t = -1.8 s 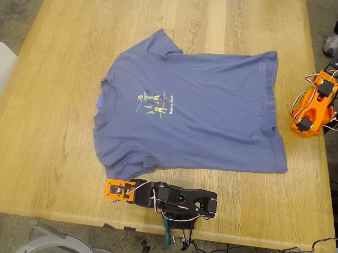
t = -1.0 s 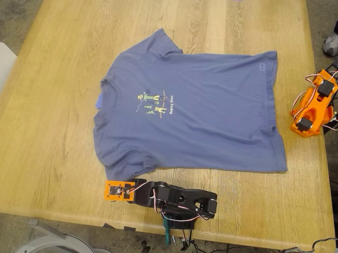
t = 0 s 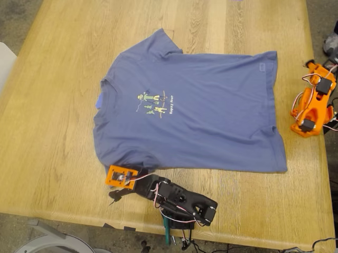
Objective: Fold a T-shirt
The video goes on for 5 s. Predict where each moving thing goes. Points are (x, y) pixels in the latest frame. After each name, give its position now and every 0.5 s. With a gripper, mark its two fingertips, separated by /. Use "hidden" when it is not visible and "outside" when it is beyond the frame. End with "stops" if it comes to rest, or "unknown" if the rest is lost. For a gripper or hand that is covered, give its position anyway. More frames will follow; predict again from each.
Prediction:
left gripper: (111, 195)/(114, 180) (118, 193)/(121, 171) (116, 176)/(123, 156) (111, 155)/(123, 138) (106, 142)/(120, 128) (99, 141)/(113, 129) (93, 139)/(107, 129) (94, 137)/(107, 129) (98, 134)/(108, 129) (105, 130)/(110, 127) (114, 123)/(118, 121)
right gripper: (308, 63)/(318, 66) (292, 61)/(308, 63) (273, 75)/(286, 71) (253, 92)/(260, 82) (237, 106)/(241, 92) (230, 115)/(232, 100) (223, 123)/(224, 108) (218, 128)/(219, 114) (213, 133)/(214, 119) (206, 136)/(207, 122) (199, 136)/(200, 123)

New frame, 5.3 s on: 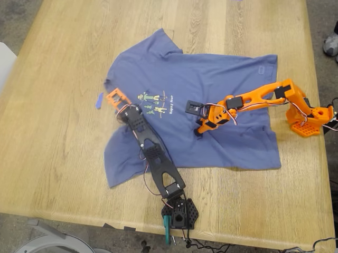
blue T-shirt: (186, 108) (189, 104) (194, 100) (202, 97) (209, 93) (214, 91) stops
left gripper: (120, 118)/(124, 115) (138, 102)/(142, 100) (162, 98)/(166, 96) (195, 108)/(200, 108) (228, 119)/(233, 120) (241, 126)/(251, 130) (226, 127)/(245, 134) (223, 125)/(240, 130) (225, 122)/(238, 126) (224, 119)/(236, 124) (220, 114)/(232, 120)
right gripper: (197, 133)/(199, 123) (197, 119)/(199, 112) (198, 106)/(199, 102) (201, 97)/(202, 93) (204, 88)/(204, 84) (207, 83)/(205, 80) (208, 86)/(207, 83) (210, 87)/(208, 84) (211, 87)/(210, 84) stops

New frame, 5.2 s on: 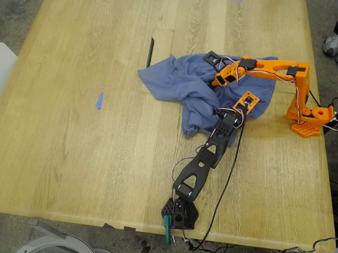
blue T-shirt: (212, 91) (212, 89) (211, 85) (207, 78) (204, 72) (206, 64) (211, 61) (219, 62) (235, 66) (253, 65) (271, 57)
left gripper: (219, 113)/(231, 119) (217, 109)/(227, 114) (212, 98)/(221, 102) (207, 82)/(216, 85) (204, 71)/(213, 74) (201, 58)/(211, 61) (201, 52)/(212, 55) (202, 51)/(215, 54) (209, 57)/(225, 62) (230, 62)/(248, 71) (240, 61)/(260, 72)
right gripper: (213, 85)/(211, 82) (222, 80)/(221, 77) (224, 73)/(223, 69) (222, 53)/(222, 50) (222, 34)/(222, 30) (229, 12)/(231, 8) (236, 4)/(238, 2) (245, 2)/(248, 1) (267, 7)/(269, 2) (291, 4)/(294, 1) (314, 1)/(318, 0)

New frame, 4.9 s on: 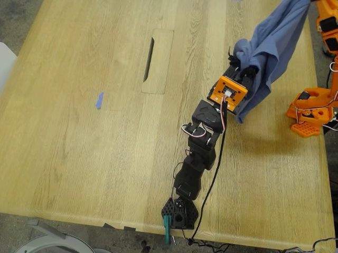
blue T-shirt: (265, 57) (290, 63) (302, 77) (279, 87) (241, 93) (231, 94) (224, 91) (217, 88) (210, 85) (208, 84) (206, 83)
left gripper: (234, 59)/(253, 69) (262, 71)/(281, 87) (273, 79)/(290, 96) (246, 79)/(261, 89) (202, 75)/(214, 79) (182, 75)/(193, 76) (166, 74)/(177, 74) (155, 73)/(166, 72) (148, 71)/(160, 70) (146, 71)/(158, 70) (144, 71)/(156, 70)
right gripper: (311, 1)/(314, 0) outside outside outside (258, 42)/(260, 37) (241, 43)/(243, 38) (228, 43)/(230, 38) (215, 39)/(217, 35) (208, 37)/(210, 33) (203, 34)/(205, 30) (198, 32)/(200, 28)

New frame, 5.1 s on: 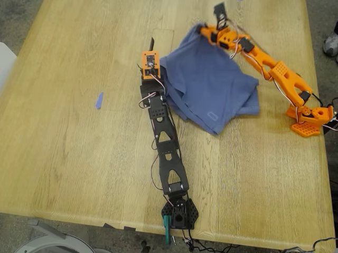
blue T-shirt: (206, 82) (208, 86) (214, 88) (219, 90) (221, 94) (222, 96) (223, 98) (224, 104) (225, 107) stops
left gripper: (143, 71)/(155, 70) (148, 79)/(159, 77) (162, 83)/(172, 83) (180, 88)/(190, 88) (189, 94)/(200, 96) (203, 98)/(214, 102) (216, 101)/(227, 107) (213, 111)/(232, 112) (207, 117)/(233, 113) (208, 110)/(228, 109) (208, 99)/(218, 101)
right gripper: (198, 31)/(199, 27) (206, 37)/(207, 34) (223, 38)/(222, 35) (240, 47)/(238, 43) (252, 63)/(250, 59) (262, 78)/(260, 74) (265, 88)/(263, 84) (264, 94)/(262, 90) (262, 90)/(261, 86) (255, 84)/(255, 79) (242, 81)/(241, 77)

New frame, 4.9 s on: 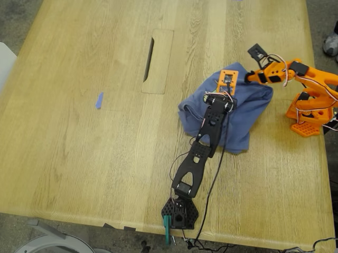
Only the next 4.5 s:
left gripper: (210, 100)/(220, 102) (200, 101)/(209, 102) (190, 106)/(198, 106) (195, 101)/(202, 102) (209, 101)/(216, 103) (200, 104)/(207, 106) (185, 106)/(192, 106) (177, 106)/(184, 105) (173, 94)/(179, 93) (132, 97)/(138, 94)
right gripper: (247, 80)/(246, 75) (241, 89)/(241, 85) (251, 98)/(250, 94) (253, 89)/(252, 85) (246, 88)/(245, 84) (241, 96)/(240, 92) (253, 96)/(253, 92) (264, 94)/(263, 90) (266, 84)/(266, 80) (282, 72)/(284, 67)

